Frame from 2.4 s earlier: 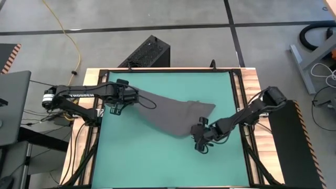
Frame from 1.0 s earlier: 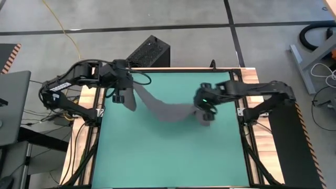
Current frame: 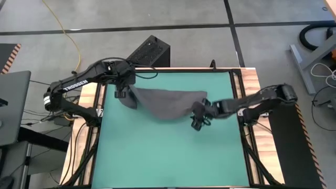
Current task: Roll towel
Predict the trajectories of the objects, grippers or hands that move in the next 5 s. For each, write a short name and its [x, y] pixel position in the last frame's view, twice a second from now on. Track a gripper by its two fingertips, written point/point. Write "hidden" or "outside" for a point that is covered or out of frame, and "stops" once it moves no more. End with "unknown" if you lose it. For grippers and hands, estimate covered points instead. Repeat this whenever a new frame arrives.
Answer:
gray towel: [164, 102] [164, 102] [163, 102] [162, 106] [160, 115] [165, 92] [168, 92] [165, 114] [162, 119] stops
robot's left gripper: [126, 80]/[126, 80] [129, 81]/[129, 81] [130, 82]/[130, 82] [130, 81]/[130, 81] [125, 76]/[125, 76] [124, 59]/[124, 59] [122, 83]/[122, 83] [118, 102]/[118, 102] [113, 95]/[113, 95] [116, 92]/[114, 95] [145, 121]/[143, 126]
robot's right gripper: [190, 118]/[192, 113] [182, 118]/[185, 114] [185, 109]/[188, 106] [194, 109]/[194, 109] [210, 134]/[210, 134] [205, 105]/[205, 104] [210, 120]/[210, 120] [195, 143]/[195, 143] [196, 156]/[195, 152] [204, 150]/[204, 143] [204, 131]/[207, 126]

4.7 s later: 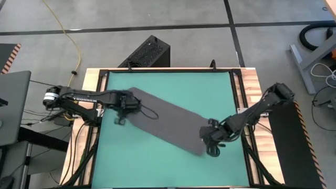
gray towel: [163, 120] [163, 120] [163, 120] [163, 120] [161, 118] [157, 114] stops
robot's left gripper: [129, 108]/[128, 113] [151, 124]/[149, 129] [155, 131]/[153, 136] [156, 131]/[156, 131] [156, 107]/[156, 107] [152, 103]/[152, 103] [148, 106]/[147, 106] [145, 121]/[143, 126] [160, 139]/[157, 142] [165, 141]/[164, 144] [174, 142]/[174, 142]
robot's right gripper: [204, 143]/[204, 136] [202, 130]/[206, 125] [196, 137]/[198, 132] [191, 140]/[192, 134] [170, 147]/[170, 141] [162, 137]/[162, 135] [176, 137]/[176, 136] [174, 131]/[174, 130] [174, 133]/[174, 133] [179, 144]/[179, 143] [189, 150]/[189, 149]

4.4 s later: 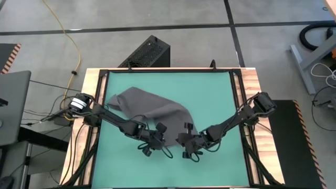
gray towel: [156, 114] [156, 114] [156, 115] [156, 114] [156, 113] [156, 113] [155, 120] [155, 124] stops
robot's left gripper: [165, 141]/[163, 145] [172, 142]/[172, 142] [175, 137]/[175, 137] [176, 130]/[176, 130] [177, 130]/[177, 130] [176, 134]/[176, 134] [175, 149]/[175, 149] [169, 157]/[169, 157] [168, 159]/[168, 159] stops
robot's right gripper: [176, 141]/[177, 141] [187, 150]/[187, 149] [193, 153]/[193, 150] [179, 151]/[179, 151] [185, 133]/[185, 133] [197, 124]/[197, 124] [209, 138]/[209, 138] [205, 153]/[205, 149] [202, 163]/[201, 158] [198, 158]/[197, 153] [196, 161]/[193, 153]

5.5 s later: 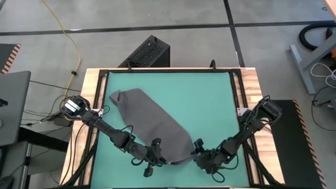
gray towel: [154, 127] [155, 127] [158, 132] [163, 139] [169, 140] [174, 142] [176, 142] [178, 143] [182, 148] stops
robot's left gripper: [167, 163]/[167, 163] [166, 165]/[166, 165] [164, 170]/[164, 170] [165, 161]/[165, 164] [162, 153]/[162, 155] [169, 157]/[168, 159] [155, 137]/[156, 140] [156, 138]/[156, 142] [160, 151]/[159, 156] [152, 137]/[152, 143] [134, 124]/[134, 129]
robot's right gripper: [194, 159]/[191, 152] [197, 153]/[197, 152] [205, 157]/[205, 157] [209, 163]/[209, 162] [217, 167]/[216, 165] [224, 163]/[223, 161] [225, 159]/[224, 157] [231, 160]/[228, 152] [190, 151]/[188, 144] [186, 144]/[185, 138] [185, 144]/[184, 138]

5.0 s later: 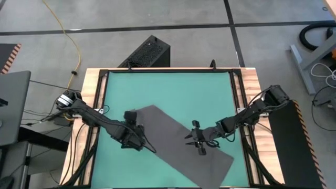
gray towel: [180, 148] [181, 148] [181, 148] [181, 148] [183, 149] [186, 152] [186, 153] [185, 154] stops
robot's left gripper: [134, 124]/[134, 129] [135, 118]/[134, 122] [137, 119]/[134, 123] [137, 121]/[137, 121] [148, 104]/[148, 104] [149, 140]/[149, 140] [139, 150]/[139, 150] [132, 148]/[132, 148] [130, 141]/[130, 146] [155, 119]/[154, 125] [146, 100]/[149, 104]
robot's right gripper: [185, 144]/[184, 138] [185, 144]/[184, 138] [186, 144]/[185, 138] [187, 154]/[185, 148] [192, 160]/[190, 154] [199, 165]/[197, 159] [208, 171]/[205, 167] [188, 153]/[186, 149] stops

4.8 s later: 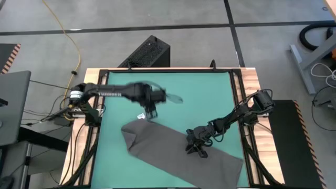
gray towel: [183, 154] [183, 154] [183, 154] [177, 147] [172, 140] [170, 138] [176, 143] [175, 141] [174, 140] [172, 138] [166, 135]
robot's left gripper: [150, 100]/[152, 105] [144, 107]/[147, 110] [140, 120]/[143, 124] [127, 115]/[127, 115] [131, 89]/[131, 89] [139, 88]/[140, 90] [138, 106]/[138, 107] [130, 103]/[130, 103] [139, 94]/[139, 94] [135, 90]/[135, 90] [125, 103]/[125, 103]
robot's right gripper: [187, 154]/[185, 150] [189, 157]/[187, 153] [188, 156]/[186, 153] [188, 154]/[186, 150] [188, 149]/[187, 145] [188, 149]/[187, 145] [190, 150]/[189, 146] [198, 145]/[198, 141] [200, 146]/[199, 142] [198, 147]/[198, 143] [198, 141]/[197, 137]

